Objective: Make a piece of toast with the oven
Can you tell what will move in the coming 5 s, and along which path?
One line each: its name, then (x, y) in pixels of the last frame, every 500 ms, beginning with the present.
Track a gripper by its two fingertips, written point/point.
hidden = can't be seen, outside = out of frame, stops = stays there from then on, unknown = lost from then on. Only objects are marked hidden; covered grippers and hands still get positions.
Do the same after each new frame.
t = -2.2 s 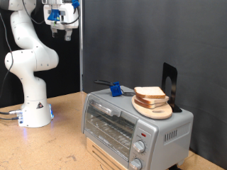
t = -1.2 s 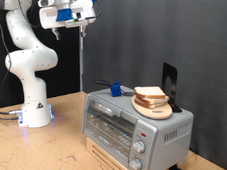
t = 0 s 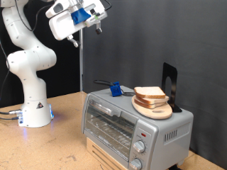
glass oven door with handle: (108, 126) (108, 126) (108, 126) (108, 126) (108, 126) (108, 126) (108, 126) (107, 126) (101, 130) (97, 135) (93, 141)
gripper: (81, 45)/(97, 36) (77, 59)/(94, 51) (74, 75)/(91, 67) (73, 81)/(89, 73) (71, 88)/(87, 80) (76, 99)/(91, 92) (77, 108)/(92, 101) (75, 111)/(90, 104) (62, 116)/(78, 110) (51, 124)/(69, 118) (44, 131)/(62, 126)

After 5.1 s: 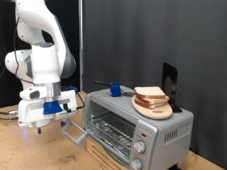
glass oven door with handle: (92, 142) (89, 147) (88, 154) (87, 158) stops
gripper: (42, 132)/(61, 127) (37, 140)/(56, 134) (31, 150)/(50, 144) (26, 161)/(45, 155) (17, 165)/(37, 159) (12, 164)/(32, 156) (24, 145)/(42, 133) (23, 126)/(40, 113) (36, 117)/(50, 102) (61, 97)/(70, 81) (72, 87)/(79, 72)

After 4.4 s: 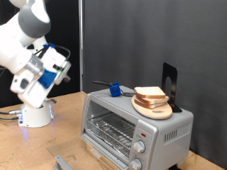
gripper: (57, 100)/(67, 84) (72, 88)/(79, 73) (77, 72)/(80, 59) (88, 54)/(89, 44) (92, 52)/(92, 44) (108, 46)/(105, 42) (113, 50)/(111, 46) (112, 60)/(111, 55) (111, 71)/(110, 67) (111, 81)/(111, 76) (114, 86)/(113, 81)

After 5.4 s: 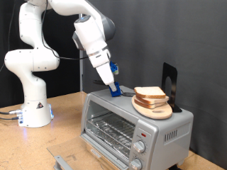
spatula with blue grip block: (117, 89) (117, 89) (117, 89) (117, 88) (116, 83) (116, 76) (113, 73) (103, 70) (90, 74) (86, 78) (88, 81)
gripper: (114, 89)/(114, 84) (115, 92)/(114, 86) (116, 92)/(115, 87) (115, 91)/(115, 88) (115, 88)/(115, 85) (113, 78)/(112, 74) (111, 74)/(111, 70) (96, 74)/(98, 69) (81, 78)/(83, 73) (78, 81)/(80, 76) (79, 88)/(81, 83)

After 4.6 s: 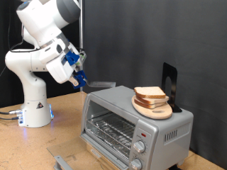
spatula with blue grip block: (85, 79) (89, 82) (93, 84) (96, 86) (101, 85) (106, 84) (111, 83) (112, 84) (113, 85) (115, 86) (119, 87)
slice of white bread: (150, 92) (150, 92) (150, 92) (150, 92) (150, 92) (150, 92) (150, 92) (151, 92) (152, 93) (153, 94) (156, 95)
gripper: (78, 83)/(80, 78) (80, 88)/(82, 84) (83, 90)/(85, 86) (90, 90)/(92, 85) (98, 89)/(100, 85) (103, 88)/(105, 83) (105, 85)/(107, 81) (105, 85)/(106, 81) (106, 87)/(108, 82) (109, 88)/(111, 84) (114, 88)/(115, 85)

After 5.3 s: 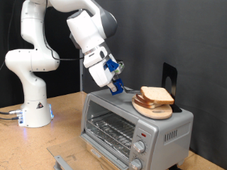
spatula with blue grip block: (121, 87) (122, 88) (125, 88) (126, 90) (126, 90) (123, 87) (115, 83) (108, 81) (101, 79) (99, 82) (100, 89)
slice of white bread: (157, 95) (158, 97) (160, 98) (160, 98) stops
gripper: (116, 89)/(118, 86) (117, 92)/(119, 88) (121, 91)/(122, 87) (122, 92)/(123, 89) (122, 93)/(123, 89) (120, 91)/(120, 87) (112, 85)/(111, 82) (98, 83)/(98, 79) (92, 81)/(93, 76) (92, 82)/(94, 78) (95, 92)/(97, 87)

